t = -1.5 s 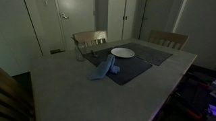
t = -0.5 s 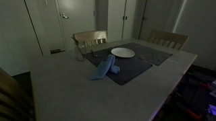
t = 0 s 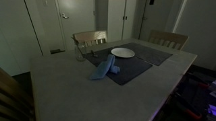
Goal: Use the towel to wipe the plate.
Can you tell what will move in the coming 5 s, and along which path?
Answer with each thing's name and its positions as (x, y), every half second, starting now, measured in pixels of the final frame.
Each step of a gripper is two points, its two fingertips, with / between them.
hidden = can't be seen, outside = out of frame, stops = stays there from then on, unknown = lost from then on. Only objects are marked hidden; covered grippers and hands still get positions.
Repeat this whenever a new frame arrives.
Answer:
gripper: (150, 4)/outside (131, 18)/(120, 15) (119, 38)/(108, 37) (117, 48)/(106, 48) (119, 53)/(107, 54) (117, 57)/(105, 58) (117, 59)/(105, 60) (119, 59)/(106, 60) (118, 62)/(105, 62) (115, 66)/(105, 65) (108, 64)/(105, 64)

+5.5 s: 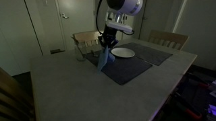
blue towel: (105, 58) (113, 50) (121, 42) (126, 37) (129, 41) (130, 47) (128, 50) (126, 51) (124, 52) stops
gripper: (106, 53)/(105, 53) (114, 44)/(113, 44) (121, 35)/(120, 36) (125, 31)/(125, 31) (128, 35)/(127, 36) (128, 42)/(128, 43) (128, 46)/(127, 46) (126, 49)/(125, 49) (122, 51)/(121, 51) (119, 52)/(118, 52) (120, 51)/(119, 51)

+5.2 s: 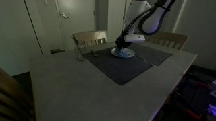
blue towel: (122, 52) (120, 52) (118, 50) (120, 49) (123, 49) (126, 51) (124, 52) (122, 53) (119, 54) stops
gripper: (121, 52)/(120, 52) (118, 51)/(117, 51) (116, 49)/(115, 49) (119, 47)/(119, 47) (122, 48)/(121, 48) (124, 51)/(123, 51) (126, 53)/(125, 53) (122, 55)/(121, 55) (116, 55)/(116, 55) (115, 54)/(115, 54) (116, 52)/(115, 52)

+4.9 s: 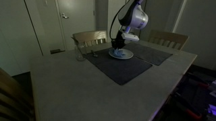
blue towel: (118, 53) (122, 53) (126, 52) (123, 53) (120, 53) (118, 52) (122, 50) (122, 52) (113, 52) (103, 53) (101, 60)
gripper: (115, 53)/(115, 53) (120, 51)/(120, 51) (123, 52)/(122, 52) (120, 55)/(120, 55) (116, 54)/(115, 54) (116, 51)/(115, 51) (121, 48)/(120, 48) (121, 53)/(120, 53) (112, 49)/(111, 49) (100, 46)/(99, 46) (102, 55)/(101, 55)

